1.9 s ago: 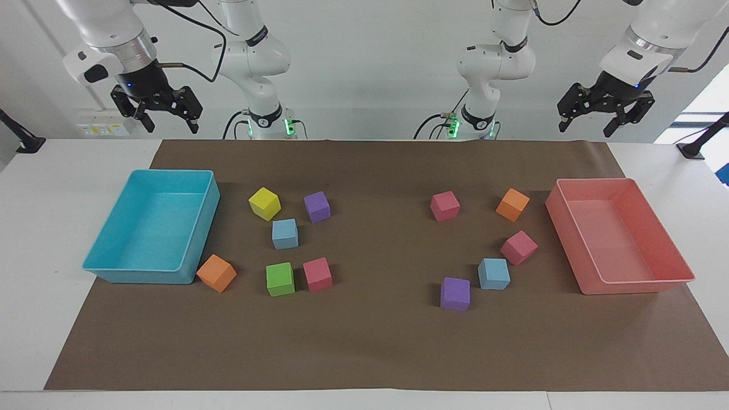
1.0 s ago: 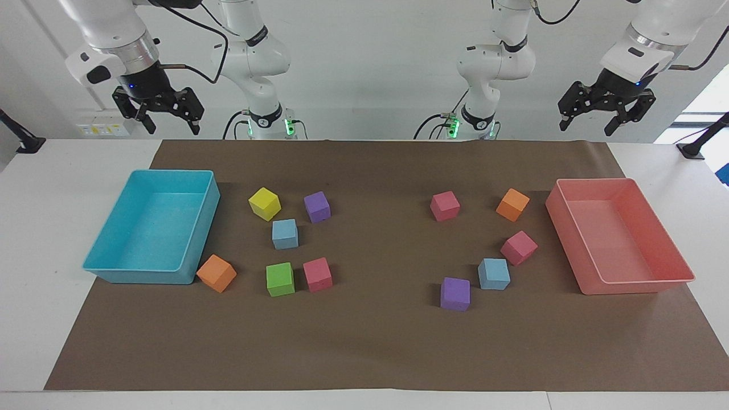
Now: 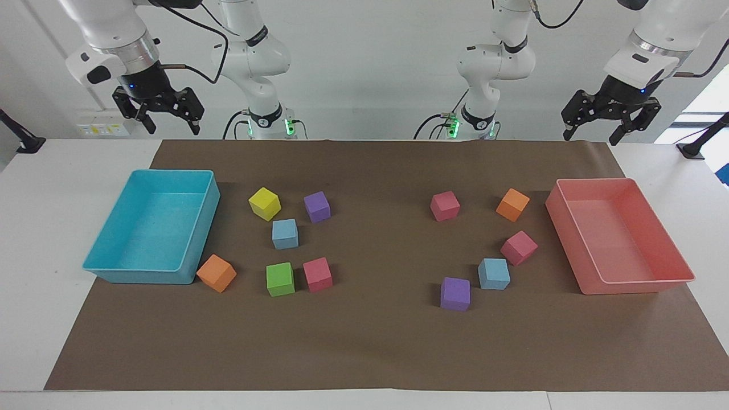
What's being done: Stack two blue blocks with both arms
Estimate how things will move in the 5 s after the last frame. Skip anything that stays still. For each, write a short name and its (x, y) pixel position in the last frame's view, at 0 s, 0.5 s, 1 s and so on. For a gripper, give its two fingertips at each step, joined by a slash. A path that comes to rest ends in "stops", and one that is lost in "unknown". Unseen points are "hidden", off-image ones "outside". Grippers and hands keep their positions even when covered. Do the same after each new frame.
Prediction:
robot's right gripper: (154, 130)/(195, 132) (155, 130)/(196, 131) (156, 131)/(197, 132) (157, 131)/(198, 132) (164, 131)/(204, 131) (167, 131)/(208, 131) (167, 131)/(208, 131) (180, 146)/(220, 146) (210, 182)/(248, 181) (236, 211)/(271, 211) (259, 228)/(292, 227)

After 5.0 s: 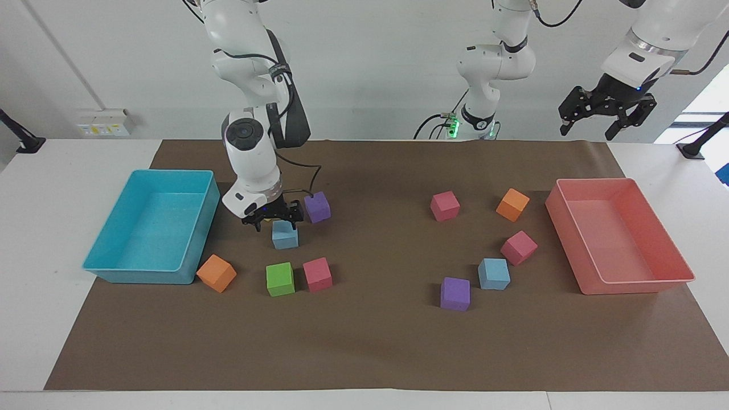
blue block: (285, 233) (285, 233) (285, 233) (284, 234) (284, 233) (282, 217) (311, 212) (351, 225) (383, 236) stops
robot's left gripper: (568, 131)/(610, 135) (569, 134)/(611, 137) (567, 135)/(610, 139) (562, 153)/(605, 157) (533, 201)/(574, 206) (490, 243)/(525, 246) (480, 262)/(514, 265) (479, 267)/(512, 270) (479, 270)/(512, 272) stops
robot's right gripper: (259, 229)/(292, 227) (265, 234)/(296, 231) (268, 235)/(299, 231) (269, 235)/(299, 230) (275, 236)/(295, 233) (270, 215)/(292, 212) (297, 207)/(319, 205) (346, 225)/(368, 226) (374, 235)/(394, 236) stops

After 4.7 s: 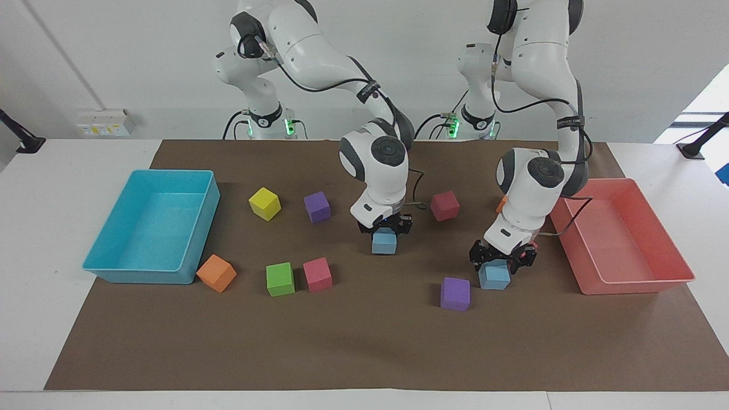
robot's left gripper: (480, 271)/(513, 273) (478, 274)/(511, 276) (479, 274)/(512, 276) (479, 274)/(512, 276) (479, 274)/(511, 276) (483, 276)/(507, 277) (485, 276)/(504, 277) (485, 276)/(504, 277) (486, 277)/(505, 278) (495, 278)/(515, 278) (502, 262)/(523, 263)
robot's right gripper: (371, 240)/(390, 240) (372, 239)/(391, 238) (368, 236)/(399, 234) (346, 227)/(380, 227) (334, 225)/(367, 221) (339, 237)/(367, 228) (354, 239)/(360, 237) (352, 241)/(352, 241) (356, 243)/(356, 243) stops

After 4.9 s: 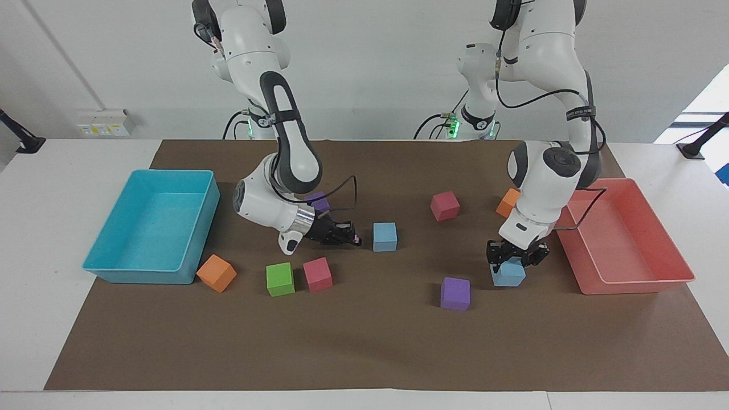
blue block: (508, 271) (501, 259) (477, 245) (415, 229) (394, 227) (389, 226) stops
robot's left gripper: (500, 266)/(521, 267) (493, 253)/(514, 254) (447, 243)/(468, 244) (404, 230)/(425, 230) (384, 229)/(404, 229) (378, 228)/(398, 227) (377, 228)/(396, 228) (377, 229)/(396, 228) (377, 229)/(396, 228) (373, 227)/(401, 227) (371, 226)/(403, 225)

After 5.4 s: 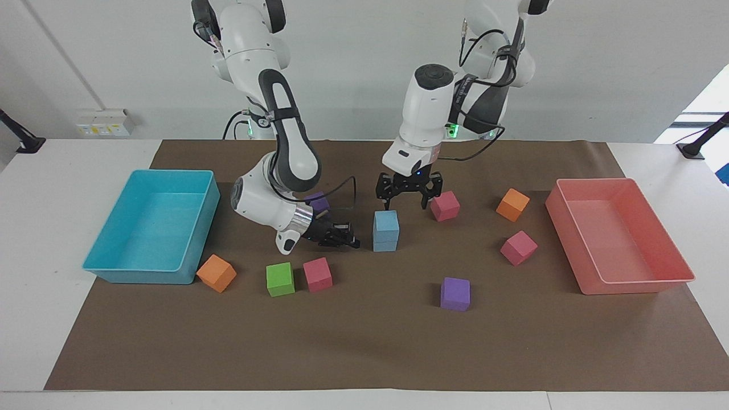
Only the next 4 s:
robot's left gripper: (387, 209)/(421, 208) (446, 203)/(482, 203) (513, 176)/(552, 179) (550, 141)/(593, 146) (561, 152)/(605, 156) (556, 144)/(599, 149) stops
robot's right gripper: (358, 246)/(358, 246) (340, 244)/(342, 244) (283, 237)/(307, 231) (224, 215)/(261, 212) (177, 177)/(217, 178) (155, 149)/(195, 152) (152, 141)/(192, 144) (145, 133)/(186, 137) (144, 127)/(186, 131)

